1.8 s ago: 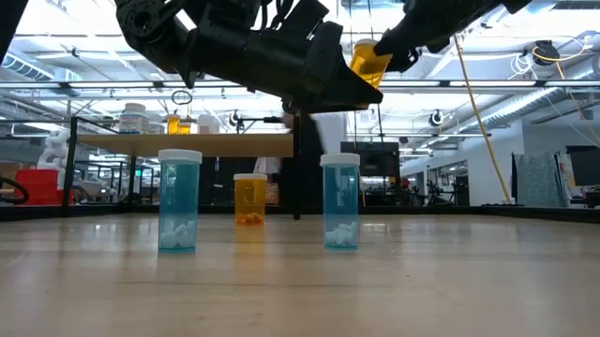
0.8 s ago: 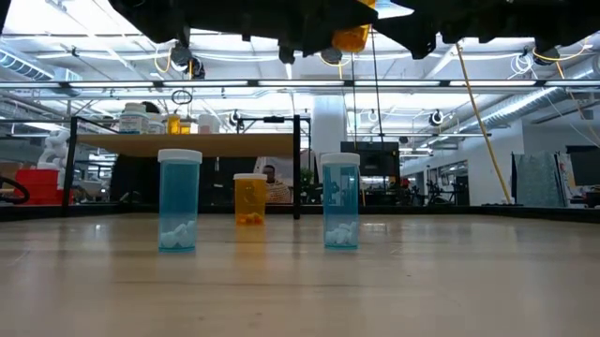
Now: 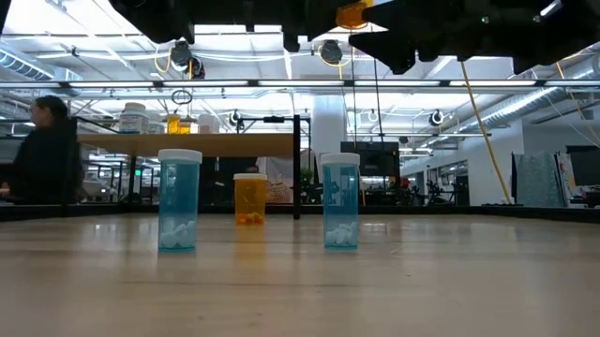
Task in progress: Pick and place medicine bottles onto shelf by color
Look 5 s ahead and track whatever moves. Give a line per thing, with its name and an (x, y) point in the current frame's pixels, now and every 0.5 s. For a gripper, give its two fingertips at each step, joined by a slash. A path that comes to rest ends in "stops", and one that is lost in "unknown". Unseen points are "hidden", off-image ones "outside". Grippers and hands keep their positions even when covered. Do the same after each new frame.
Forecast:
orange pill bottle with white cap: (355, 5) (355, 7) (355, 11) (354, 14) (353, 16) (351, 17) (351, 20) (355, 22) (357, 10) (349, 0) hidden
robot's left gripper: (366, 6)/outside (366, 8)/outside (367, 8)/outside (367, 10)/outside (368, 27)/(378, 8) (367, 29)/(378, 11) (347, 28)/(362, 1) (340, 36)/(351, 18) (344, 16)/outside outside outside
robot's right gripper: (360, 19)/(349, 43) (362, 9)/(349, 35) (358, 14)/(348, 38) (349, 19)/(340, 40) (336, 24)/(327, 44) (336, 26)/(328, 43) (337, 35)/(329, 50) (337, 40)/(330, 53) (347, 24)/(340, 37) outside/(352, 1) outside

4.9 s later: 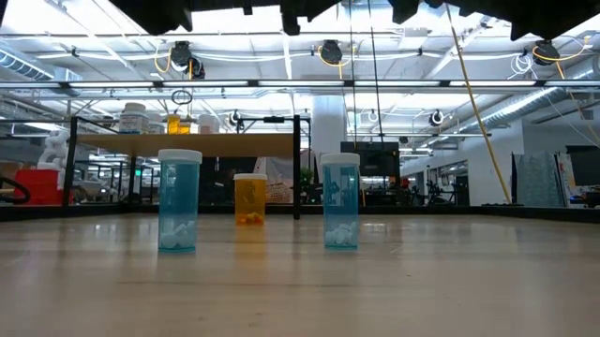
orange pill bottle with white cap: hidden hidden (374, 5) (375, 19) (376, 17) (376, 14) (372, 4) (370, 0) (371, 1) stops
robot's left gripper: outside outside (334, 12)/outside (362, 40)/(378, 8) (367, 28)/(375, 10) (367, 22)/(376, 4) (368, 10)/outside outside (368, 5)/outside stops
robot's right gripper: outside outside outside/(355, 7) (366, 4)/(355, 22) (366, 3)/(355, 22) outside/(354, 19) outside/(354, 21) outside/(355, 19) outside/(356, 19) outside/(357, 15) (370, 0)/(358, 20)

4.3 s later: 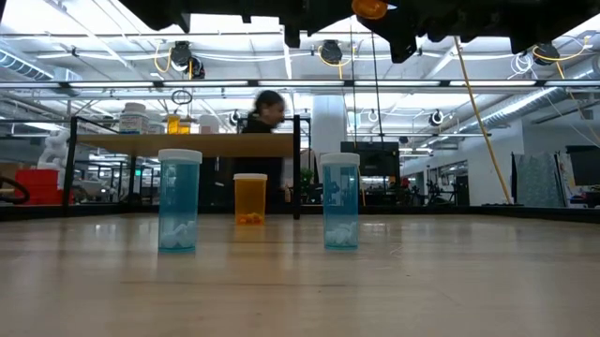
orange pill bottle with white cap: (371, 1) (373, 2) (375, 4) (376, 10) (374, 26) (369, 40) (367, 44) stops
robot's left gripper: (368, 5)/outside (369, 7)/outside (358, 12)/outside (339, 3)/outside outside (363, 21)/outside (368, 32)/(405, 8) (364, 33)/(397, 14) (367, 34)/(389, 21) stops
robot's right gripper: outside/(357, 17) outside/(358, 18) (371, 4)/(358, 24) (373, 32)/(361, 48) (368, 50)/(360, 62) (363, 62)/(359, 72) (361, 67)/(359, 75) stops

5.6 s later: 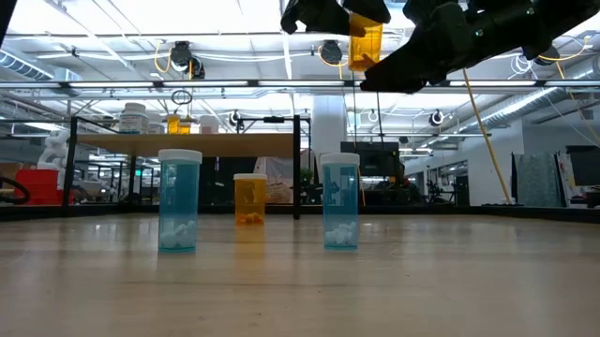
orange pill bottle with white cap: (366, 41) (365, 55) (363, 51) (363, 47) (365, 43) (366, 38) (369, 33) (374, 11) (366, 9) (355, 20) (345, 32)
robot's left gripper: (365, 33)/(387, 21) (371, 29)/(390, 17) (376, 15)/outside outside (352, 21)/(369, 8) (364, 29)/(376, 19) outside outside (318, 22)/(330, 14) (319, 40)/(345, 20) (331, 43)/(353, 28)
robot's right gripper: (365, 77)/(362, 88) (364, 70)/(360, 79) (363, 69)/(359, 77) (363, 68)/(359, 75) (363, 60)/(358, 69) (364, 62)/(358, 70) (367, 56)/(358, 64) (373, 32)/(359, 44) (359, 27)/(350, 38) (350, 45)/(346, 53) (333, 50)/(331, 56)

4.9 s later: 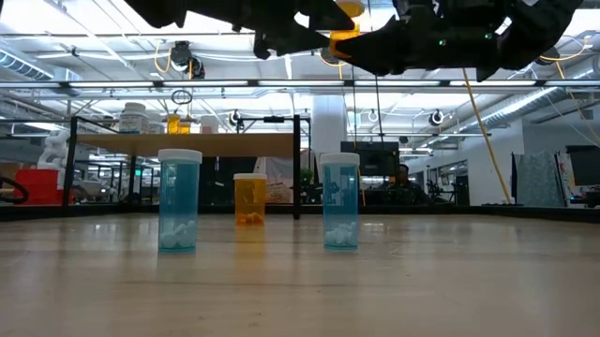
orange pill bottle with white cap: (346, 29) (339, 43) (340, 44) (340, 45) (338, 45) (331, 40) (326, 45) stops
robot's left gripper: (330, 38)/(352, 22) (336, 56)/(358, 43) (338, 57)/(356, 48) (338, 58)/(354, 50) (338, 56)/(353, 50) (329, 49)/(343, 44) (323, 58)/(337, 53) stops
robot's right gripper: (336, 48)/(334, 54) (329, 59)/(327, 66) (328, 63)/(327, 69) (328, 65)/(327, 71) (329, 67)/(327, 74) (338, 78)/(336, 87) (350, 20)/(349, 37) (324, 11)/(321, 34) (322, 20)/(320, 39) (319, 25)/(318, 41) (319, 25)/(318, 42)

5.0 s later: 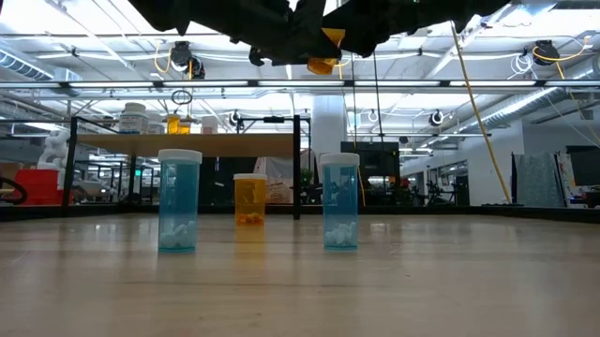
orange pill bottle with white cap: (327, 47) (326, 51) (327, 51) (326, 54) (318, 50) (287, 55) (258, 67) (267, 82) (266, 85) (255, 98) (250, 108)
robot's left gripper: (325, 57)/(340, 51) (324, 61)/(339, 57) (324, 61)/(339, 56) (315, 52)/(340, 43) (268, 23)/(292, 9) outside outside (195, 20)/(199, 10) outside outside (186, 11)/(196, 4)
robot's right gripper: (319, 25)/(318, 42) (320, 30)/(319, 43) (320, 30)/(319, 43) (320, 35)/(320, 47) (316, 28)/(318, 40) (280, 36)/(286, 47) (250, 53)/(258, 60) (261, 69)/(268, 75) (261, 71)/(269, 76) (249, 85)/(257, 91) (243, 92)/(251, 100)

